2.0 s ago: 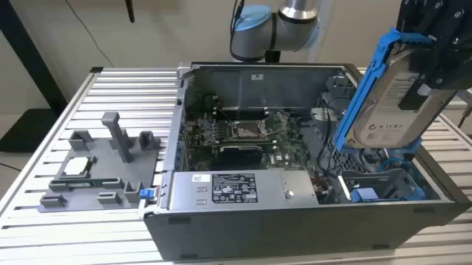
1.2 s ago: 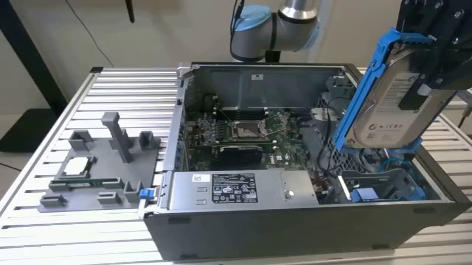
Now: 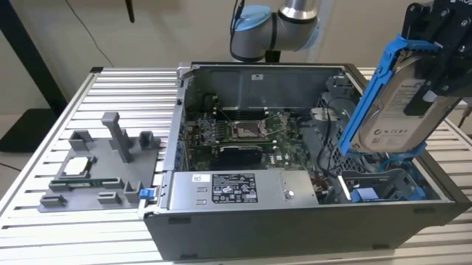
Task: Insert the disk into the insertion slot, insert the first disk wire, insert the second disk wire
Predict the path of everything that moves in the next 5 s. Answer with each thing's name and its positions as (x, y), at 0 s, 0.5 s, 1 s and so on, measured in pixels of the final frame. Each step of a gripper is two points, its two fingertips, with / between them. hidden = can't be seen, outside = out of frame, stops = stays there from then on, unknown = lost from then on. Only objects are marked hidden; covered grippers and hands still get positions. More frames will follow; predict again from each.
hard disk in blue caddy: (404, 103) (408, 113) (411, 121) (413, 124) (415, 128) (416, 132) (414, 136) (410, 140) (405, 143) (402, 147) (400, 149)
gripper: (408, 105)/(408, 105) (412, 113)/(412, 113) (416, 122)/(416, 122) (421, 128)/(421, 128) (424, 132)/(424, 132) (423, 134)/(423, 134) (420, 131)/(420, 131) (417, 134)/(417, 134) (414, 138)/(414, 138) (410, 143)/(410, 143) (408, 145)/(408, 145)

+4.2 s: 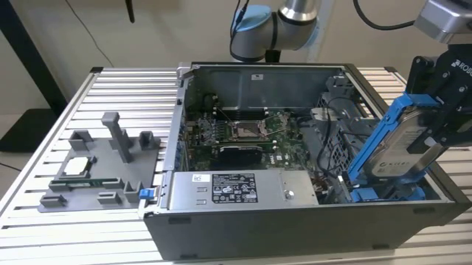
hard disk in blue caddy: (403, 145) (401, 148) (399, 150) (397, 153) (394, 156) (392, 158) (390, 161) (387, 164) (384, 168) (381, 172) (377, 178)
gripper: (412, 140)/(412, 140) (409, 144)/(409, 144) (407, 146)/(407, 146) (406, 148)/(406, 148) (404, 150)/(404, 150) (401, 152)/(401, 152) (398, 154)/(398, 154) (395, 157)/(395, 157) (392, 160)/(392, 160) (390, 162)/(390, 162) (381, 136)/(412, 181)

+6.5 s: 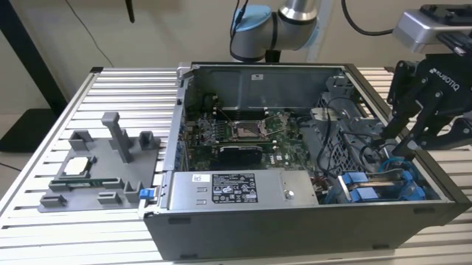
gripper: (387, 116)/(421, 162) (380, 114)/(413, 158) (380, 113)/(414, 157) (377, 113)/(412, 155) (373, 113)/(407, 155) (368, 114)/(401, 156) stops

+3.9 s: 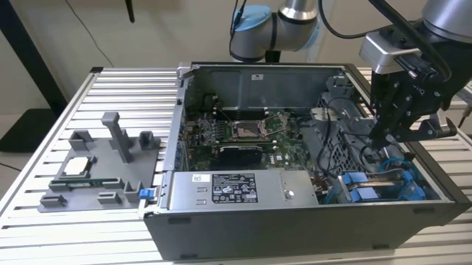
gripper: (369, 114)/(402, 156) (369, 114)/(401, 156) (368, 114)/(401, 156) (369, 111)/(401, 153) (368, 112)/(400, 154) (369, 112)/(401, 154) (369, 112)/(402, 155) (379, 138)/(381, 139) (380, 140)/(380, 140) (383, 145)/(383, 145) (387, 151)/(387, 151)

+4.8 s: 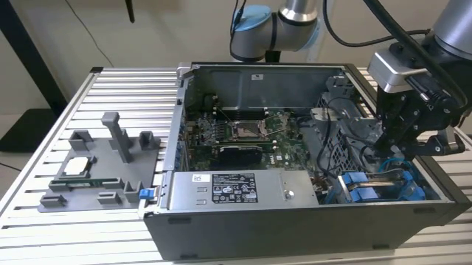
gripper: (386, 149)/(386, 149) (388, 154)/(388, 154) (388, 157)/(388, 157) (385, 159)/(385, 159) (386, 160)/(386, 160) (386, 161)/(386, 161) (387, 162)/(387, 162) (388, 162)/(388, 162) (389, 163)/(389, 163) (390, 163)/(390, 163) (395, 163)/(395, 163)

